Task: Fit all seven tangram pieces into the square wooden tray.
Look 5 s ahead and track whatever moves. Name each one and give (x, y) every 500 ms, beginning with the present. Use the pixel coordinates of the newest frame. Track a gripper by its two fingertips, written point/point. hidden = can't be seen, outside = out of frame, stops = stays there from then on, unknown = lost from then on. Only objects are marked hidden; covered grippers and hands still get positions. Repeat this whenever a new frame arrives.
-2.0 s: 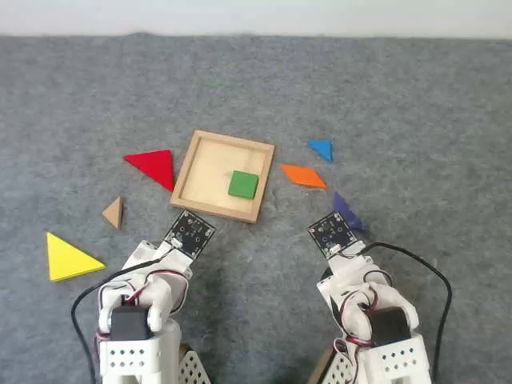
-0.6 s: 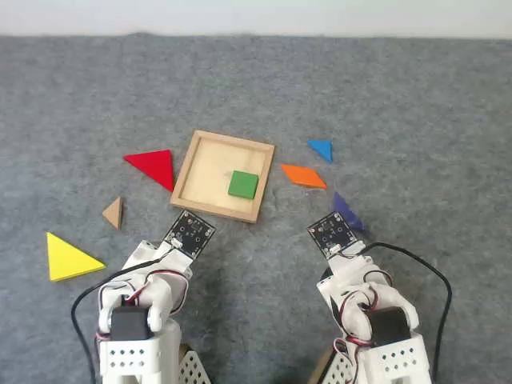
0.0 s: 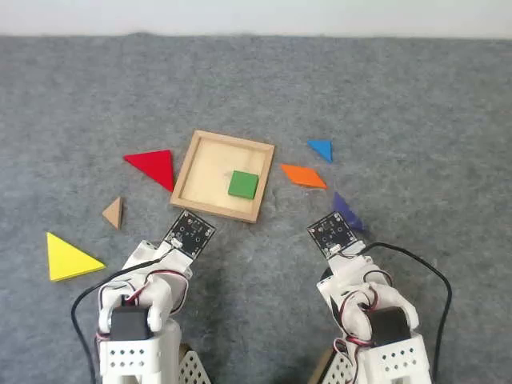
square wooden tray: (223, 176) (223, 176) (223, 176) (223, 176) (223, 176) (223, 176) (223, 176) (223, 176) (224, 184) (226, 196) (228, 216)
green square piece: (243, 185) (243, 185) (243, 185) (243, 185) (243, 185) (243, 185) (243, 185) (243, 185) (244, 192) (246, 203) (247, 222)
left gripper: (162, 258)/(169, 262) (162, 258)/(169, 262) (162, 258)/(169, 262) (162, 258)/(169, 262) (162, 258)/(169, 262) (159, 257)/(165, 262) (125, 244)/(132, 246) (148, 186)/(178, 189) (160, 172)/(196, 176) (166, 186)/(195, 193) (170, 209)/(194, 217)
right gripper: (330, 270)/(337, 267) (330, 270)/(337, 267) (319, 249)/(326, 246) (308, 228)/(316, 225) (298, 206)/(306, 203) (293, 200)/(302, 197) (302, 207)/(311, 206) (314, 219)/(323, 218) (318, 223)/(327, 222) stops

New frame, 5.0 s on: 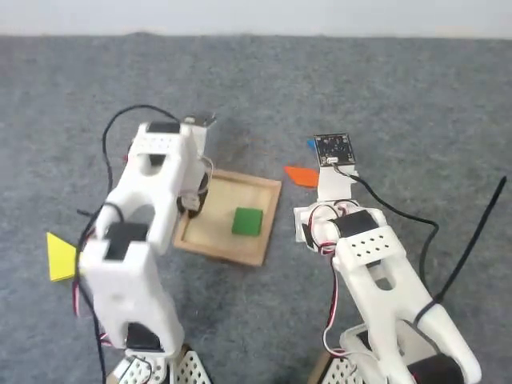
square wooden tray: (228, 216) (226, 238) stops
green square piece: (247, 222) (248, 242) stops
large red triangle: (155, 166) (155, 166) hidden hidden (157, 166) (157, 166) (157, 166) (157, 166) (157, 166) (157, 170) (158, 177)
left gripper: (170, 209)/(194, 217) (162, 211)/(209, 218) (141, 163)/(175, 191) (144, 158)/(166, 191) (146, 152)/(156, 191) (143, 150)/(158, 181) (140, 149)/(161, 171) (141, 150)/(162, 179) (138, 150)/(162, 170) (133, 160)/(155, 170) (126, 175)/(142, 178)

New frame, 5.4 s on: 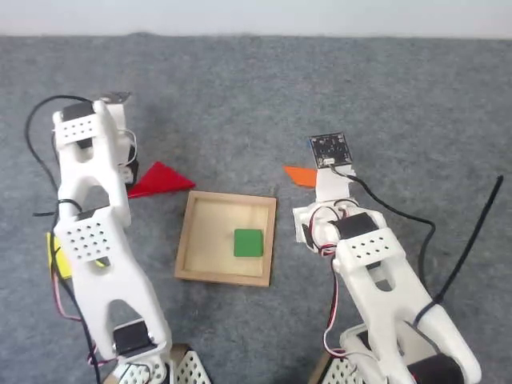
left gripper: (120, 188)/(132, 185) (112, 192)/(127, 197) (128, 178)/(146, 202) (140, 169)/(152, 209) (146, 168)/(158, 209) (148, 169)/(159, 204) (149, 168)/(158, 200) (157, 161)/(167, 194) (161, 162)/(170, 205) (160, 163)/(168, 204) (160, 161)/(168, 199)

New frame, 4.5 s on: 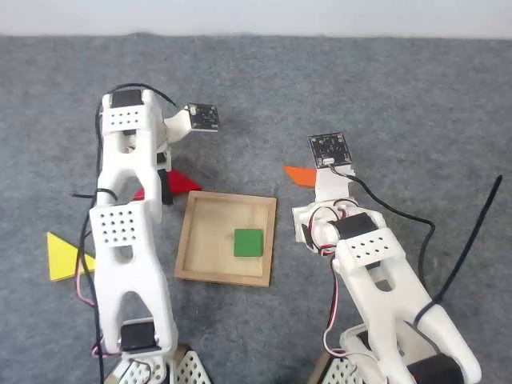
large red triangle: (166, 183) (165, 181) (165, 180) (164, 178) (166, 182) (196, 235) (213, 255) stops
left gripper: (160, 163)/(168, 204) (160, 161)/(168, 199) (160, 161)/(168, 197) (159, 159)/(168, 196) (161, 163)/(167, 197) (200, 216)/(187, 249) (221, 237)/(200, 269) (211, 239)/(193, 270) (160, 253)/(164, 270) (138, 261)/(153, 269) (159, 253)/(173, 258)
right gripper: (317, 222)/(326, 221) (317, 222)/(326, 221) (317, 222)/(326, 221) (317, 222)/(326, 221) (319, 221)/(328, 220) (331, 217)/(340, 216) (337, 214)/(346, 214) (330, 219)/(339, 218) (296, 242)/(304, 238) (261, 265)/(268, 259) (249, 275)/(255, 268)

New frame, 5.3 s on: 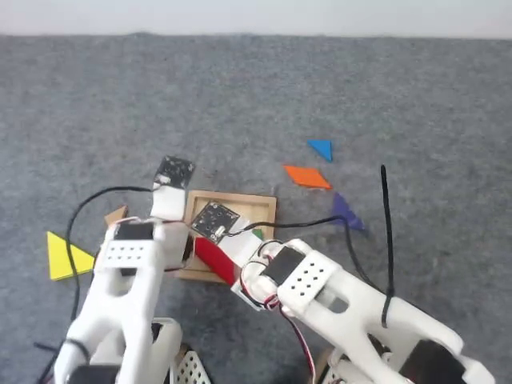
large red triangle: (213, 255) (215, 250) (216, 249) (214, 249) (212, 248) (207, 246) (206, 244) stops
left gripper: (172, 247)/(187, 250) (182, 236)/(196, 239) (201, 227)/(214, 231) (218, 258)/(263, 290) (207, 255)/(235, 274) (197, 253)/(216, 276) (187, 242)/(203, 259) (177, 227)/(191, 234) (170, 225)/(183, 226) (183, 226)/(195, 228) (184, 223)/(196, 226)
right gripper: (246, 278)/(252, 272) (258, 269)/(265, 263) (278, 243)/(286, 238) (286, 235)/(295, 230) (286, 235)/(295, 230) (286, 235)/(295, 230) (290, 233)/(299, 228) (294, 230)/(303, 226) stops

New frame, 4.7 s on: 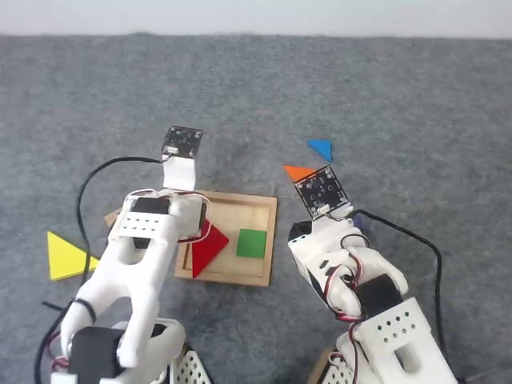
square wooden tray: (226, 238) (226, 238) (230, 241) (236, 246) stops
green square piece: (251, 243) (251, 243) (255, 247) (260, 256) (261, 261) (259, 260) (257, 260) (257, 260) hidden hidden hidden
large red triangle: (206, 242) (206, 242) (209, 242) (215, 246) (218, 243) (218, 235) (218, 229) stops
left gripper: (187, 225)/(200, 228) (182, 223)/(195, 225) (188, 219)/(200, 221) (200, 216)/(213, 219) (200, 222)/(214, 228) (189, 232)/(206, 242) (173, 239)/(190, 249) (148, 239)/(162, 243) (132, 253)/(145, 256) (130, 260)/(143, 262) (130, 260)/(143, 262)
right gripper: (295, 230)/(304, 226) (295, 230)/(304, 226) (295, 230)/(304, 226) (295, 230)/(304, 226) (297, 229)/(305, 225) (299, 228)/(308, 224) (297, 233)/(306, 228) (286, 250)/(294, 244) (259, 263)/(267, 254) (249, 266)/(258, 253) (249, 261)/(260, 247)

